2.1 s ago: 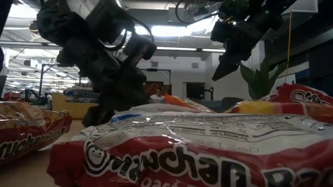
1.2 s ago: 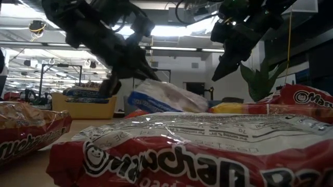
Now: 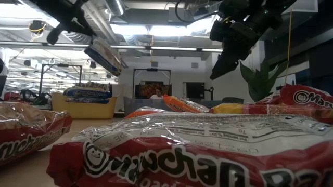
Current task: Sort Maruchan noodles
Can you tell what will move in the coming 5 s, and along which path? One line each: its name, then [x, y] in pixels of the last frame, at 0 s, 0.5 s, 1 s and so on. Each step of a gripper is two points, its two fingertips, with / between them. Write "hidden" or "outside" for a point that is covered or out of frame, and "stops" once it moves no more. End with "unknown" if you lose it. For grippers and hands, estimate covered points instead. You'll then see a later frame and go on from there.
blue ramen packet: [104, 56] [96, 50] [87, 58] [72, 62] [57, 64] [54, 72] [52, 77] [55, 81] [56, 82] [58, 83] [63, 89]
robot's left gripper: [98, 36]/[98, 36] [88, 31]/[88, 31] [84, 40]/[84, 40] [71, 47]/[71, 47] [59, 43]/[59, 43] [53, 52]/[53, 52] [49, 58]/[49, 58] [51, 63]/[51, 63] [49, 65]/[49, 65] [59, 65]/[59, 65] [63, 73]/[63, 73]

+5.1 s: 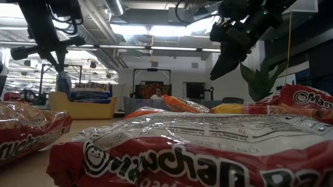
blue ramen packet: [64, 90] [61, 93] [62, 94] [60, 94] stops
orange ramen packet: [187, 106] [187, 106] [187, 106] [187, 106] [187, 106] [187, 107] [189, 108] [189, 106] [186, 99] [183, 93] [181, 90]
robot's left gripper: [64, 74]/[64, 74] [60, 76]/[61, 75] [62, 74]/[69, 73] [75, 67]/[83, 64] [115, 33]/[118, 25] [118, 28]/[120, 20] [117, 31]/[120, 23] [115, 34]/[119, 26] [116, 35]/[119, 27] [141, 43]/[144, 35] [158, 58]/[160, 49]
robot's right gripper: [212, 76]/[212, 80] [212, 76]/[212, 80] [212, 76]/[212, 80] [203, 68]/[204, 73] [196, 84]/[195, 88] [188, 101]/[186, 105] [194, 100]/[189, 108] [193, 108]/[192, 109] [191, 97]/[191, 97] [186, 78]/[186, 78] [183, 75]/[183, 75]

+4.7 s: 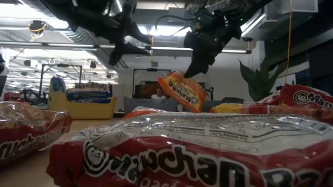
orange ramen packet: [183, 91] [180, 90] [179, 90] [176, 88] [177, 87] [175, 89] [171, 85] [156, 78] [149, 96] [146, 98] [144, 104]
robot's left gripper: [149, 52]/[152, 44] [162, 60]/[164, 51] [164, 72]/[168, 56] [162, 80]/[169, 64] [173, 80]/[180, 65] [173, 80]/[176, 75] [168, 70]/[170, 67] [147, 76]/[149, 73] [145, 90]/[147, 87] [144, 88]/[149, 81] [141, 76]/[145, 68]
robot's right gripper: [185, 77]/[185, 77] [183, 74]/[183, 74] [183, 74]/[183, 74] [179, 71]/[179, 71] [177, 69]/[177, 69] [175, 66]/[175, 66] [185, 44]/[185, 44] [195, 34]/[195, 34] [199, 41]/[199, 41] [199, 41]/[199, 41] [202, 42]/[202, 42]

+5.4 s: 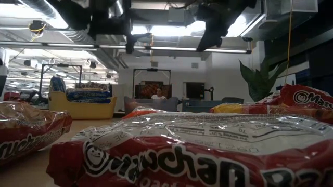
orange ramen packet: [151, 116] [151, 116] [151, 116] [152, 116] [154, 116] [154, 116] [153, 116] [152, 116] [150, 116] [149, 113] [157, 104]
robot's left gripper: [153, 32]/[153, 21] [139, 74]/[147, 62] [120, 106]/[130, 95] [134, 115]/[142, 103] [131, 120]/[141, 106] [126, 126]/[137, 113] [121, 129]/[133, 115] [123, 128]/[136, 114] [124, 129]/[139, 113] [133, 120]/[143, 107] [141, 110]/[147, 101]
robot's right gripper: [198, 50]/[198, 52] [191, 78]/[195, 84] [193, 106]/[202, 114] [187, 105]/[196, 114] [183, 111]/[193, 121] [179, 115]/[188, 125] [175, 113]/[184, 124] [173, 110]/[182, 122] [168, 103]/[176, 116] [168, 102]/[176, 116] [173, 97]/[180, 110]

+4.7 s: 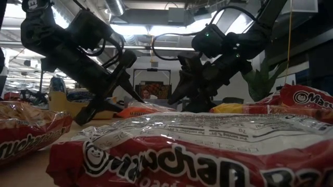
orange ramen packet: [149, 112] [162, 99] [167, 81] [171, 68] [168, 77] [165, 86] [151, 103] [151, 103] [150, 102] [148, 103] [147, 104]
robot's left gripper: [137, 115]/[145, 105] [147, 101]/[152, 92] [156, 75]/[157, 67] [163, 65]/[163, 58] [165, 63]/[166, 58] [157, 68]/[157, 66] [153, 53]/[153, 53] [149, 31]/[149, 31] stops
robot's right gripper: [169, 102]/[177, 116] [177, 85]/[183, 98] [182, 56]/[186, 69] [183, 58]/[188, 69] [185, 63]/[190, 72] [186, 66]/[191, 75] [183, 74]/[189, 81] [173, 83]/[174, 84] [171, 98]/[171, 98] [163, 94]/[163, 94] [157, 92]/[157, 92]

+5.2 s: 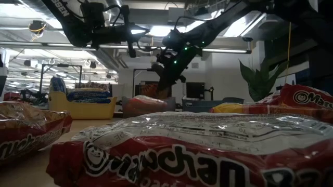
robot's left gripper: [149, 30]/[149, 30] [151, 25]/[151, 25] [172, 8]/[171, 2] [181, 50]/[182, 37] [187, 84]/[191, 68] [185, 103]/[191, 88] [187, 114]/[193, 99] [189, 112]/[196, 98] [201, 96]/[206, 78] [200, 95]/[204, 77] [193, 104]/[202, 77]
robot's right gripper: [157, 92]/[157, 92] [170, 78]/[170, 78] [227, 79]/[233, 82] [259, 98]/[273, 106] [267, 96]/[284, 104] [269, 110]/[288, 121] [253, 113]/[271, 126] [246, 114]/[263, 127] [241, 112]/[257, 124] [242, 112]/[257, 124] [237, 108]/[252, 120]

